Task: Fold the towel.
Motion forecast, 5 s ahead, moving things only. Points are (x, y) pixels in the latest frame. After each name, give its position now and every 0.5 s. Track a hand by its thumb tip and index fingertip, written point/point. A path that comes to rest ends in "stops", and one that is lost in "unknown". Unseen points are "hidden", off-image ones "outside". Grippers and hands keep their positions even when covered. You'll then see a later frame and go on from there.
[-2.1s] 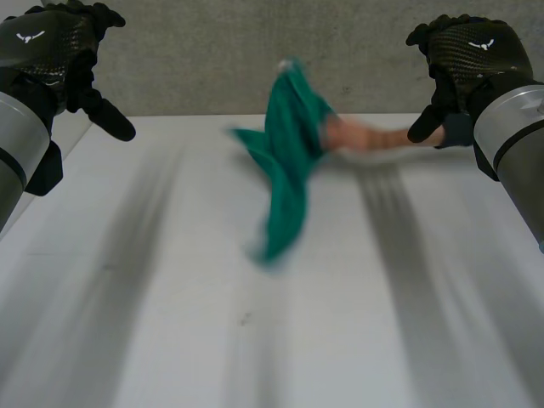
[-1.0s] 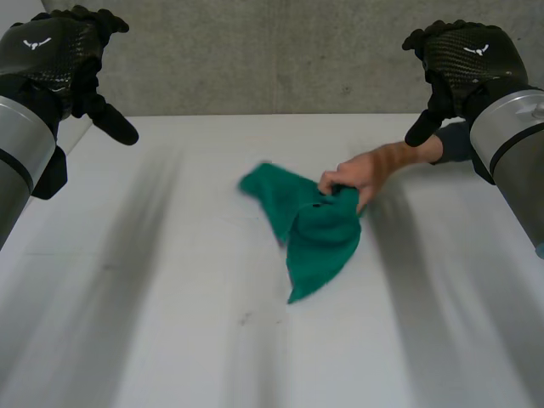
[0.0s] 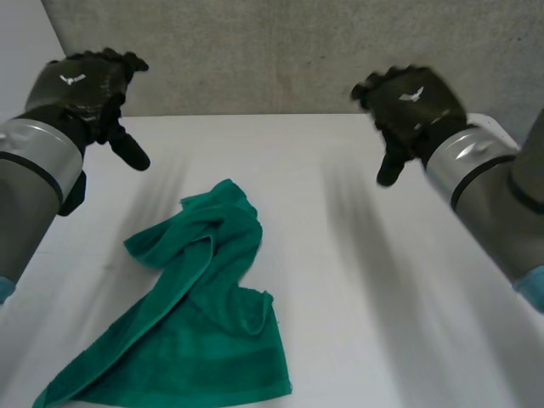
green towel: (192, 313) (184, 295) (177, 277) (176, 264) (173, 241) (217, 221) (255, 228) (263, 245) (271, 262) (271, 268) (267, 267)
left robot hand: (145, 166)/(146, 67) (140, 124)/(142, 64) (134, 83)/(137, 60) (121, 67)/(124, 52) (99, 48)/(102, 32) (135, 173)/(140, 154) (172, 252)/(179, 232) (182, 231)/(191, 210) (192, 209)/(202, 189) (192, 203)/(203, 183) (187, 206)/(197, 189)
right robot hand: (383, 181)/(354, 94) (356, 164)/(335, 103) (329, 148)/(317, 113) (286, 215)/(277, 167) (253, 245)/(248, 201) (297, 176)/(288, 152) (330, 152)/(313, 126) (331, 161)/(308, 133) (331, 171)/(303, 140) (334, 182)/(304, 150) (338, 195)/(308, 162)

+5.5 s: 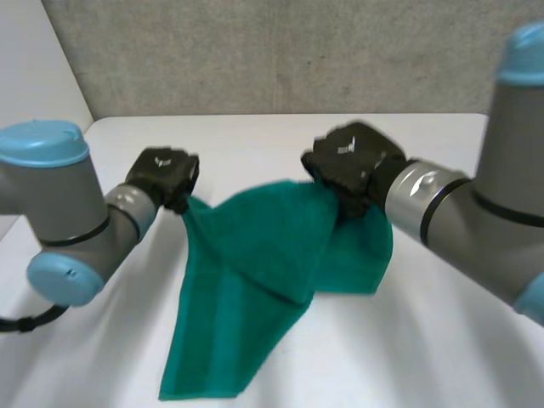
green towel: (264, 265) (253, 207) (278, 111) (300, 219) (296, 227) (296, 227) (297, 226) (303, 221) stops
left robot hand: (181, 209)/(190, 194) (158, 145)/(166, 129) (141, 110)/(145, 89) (156, 229)/(164, 209) (132, 216)/(138, 198) (131, 219)/(137, 200) (133, 226)/(140, 207) (138, 254)/(147, 231) (145, 270)/(157, 226) (146, 271)/(159, 233) (141, 262)/(152, 233)
right robot hand: (342, 208)/(313, 174) (343, 158)/(326, 129) (355, 118)/(339, 81) (356, 262)/(344, 221) (397, 290)/(376, 238) (406, 297)/(383, 249) (413, 283)/(396, 241) (445, 255)/(437, 221) (451, 261)/(442, 226) (445, 268)/(432, 234) (447, 263)/(432, 234)

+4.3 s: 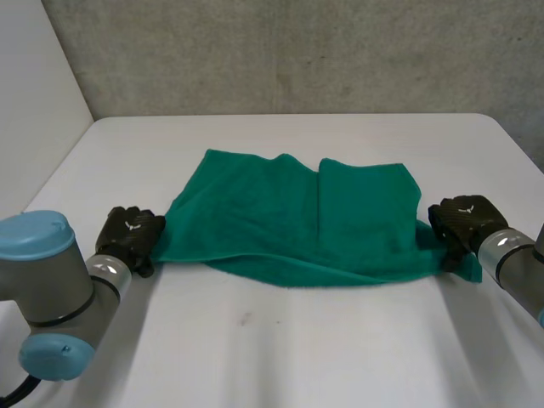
green towel: (306, 224) (304, 224) (307, 217) (309, 209) (314, 232) (306, 246) (313, 231) (313, 231) (313, 231) (318, 231) (324, 230)
left robot hand: (148, 273)/(162, 229) (144, 269)/(155, 238) (136, 253)/(147, 226) (129, 238)/(139, 215) (78, 240)/(94, 209) (143, 226)/(156, 206) (170, 192)/(178, 168) (168, 197)/(178, 162) (165, 201)/(178, 156) (165, 205)/(178, 156) (165, 207)/(178, 158)
right robot hand: (447, 268)/(436, 231) (441, 269)/(426, 238) (455, 255)/(441, 228) (470, 242)/(456, 218) (502, 272)/(479, 240) (471, 269)/(445, 240) (454, 223)/(439, 197) (462, 246)/(447, 210) (469, 269)/(454, 223) (483, 269)/(469, 229) (499, 263)/(485, 232)

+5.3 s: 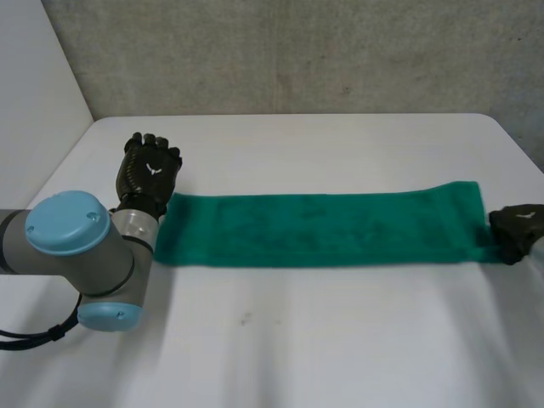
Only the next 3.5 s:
green towel: (328, 229) (357, 241) (304, 247) (307, 243) (297, 248) (279, 257) stops
left robot hand: (165, 209)/(178, 159) (156, 211)/(173, 156) (159, 216)/(175, 158) (163, 217)/(180, 158) (178, 207)/(195, 141) (219, 230)/(231, 156) (242, 264)/(246, 189) (230, 229)/(229, 146)
right robot hand: (508, 259)/(495, 235) (454, 180)/(440, 160) (301, 268)/(263, 212) (358, 236)/(330, 193) (358, 242)/(328, 198) (312, 279)/(276, 219) (334, 242)/(313, 174) (354, 186)/(342, 109)

